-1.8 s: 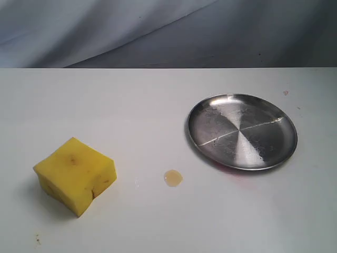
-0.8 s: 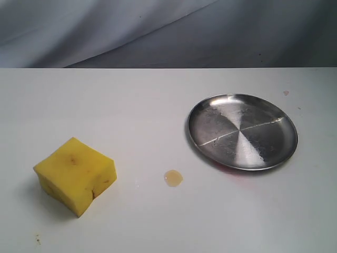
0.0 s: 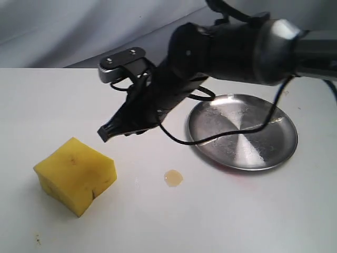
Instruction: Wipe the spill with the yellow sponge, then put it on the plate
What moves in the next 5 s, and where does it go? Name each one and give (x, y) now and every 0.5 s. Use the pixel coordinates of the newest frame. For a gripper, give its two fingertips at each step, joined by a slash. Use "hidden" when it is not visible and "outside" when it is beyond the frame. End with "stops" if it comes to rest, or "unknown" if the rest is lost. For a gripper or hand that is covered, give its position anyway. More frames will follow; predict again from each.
yellow sponge: (75, 176) (75, 176) (80, 178) (133, 175) (196, 188) (183, 175) (165, 172) (149, 173) (151, 186) (145, 191) (139, 196)
robot's right gripper: (125, 130)/(126, 130) (73, 176)/(113, 148) (94, 183)/(100, 180) (131, 169)/(136, 165) (222, 199)/(227, 194) (199, 184)/(203, 180) (156, 153)/(160, 151) (158, 173)/(162, 170) (214, 199)/(217, 195) (136, 153)/(139, 151) (133, 196)/(137, 193)

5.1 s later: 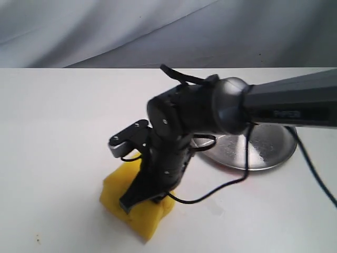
yellow sponge: (137, 197) (133, 189) (129, 182) (148, 164) (200, 131) (242, 106) (244, 111) (246, 117) stops
robot's right gripper: (151, 202)/(155, 198) (214, 188)/(218, 186) (164, 155)/(168, 154) (141, 183)/(145, 180) (201, 126)/(206, 123) (254, 110)/(259, 109) (238, 111)/(265, 108) (264, 86)/(269, 86) (298, 122)/(298, 122) outside outside

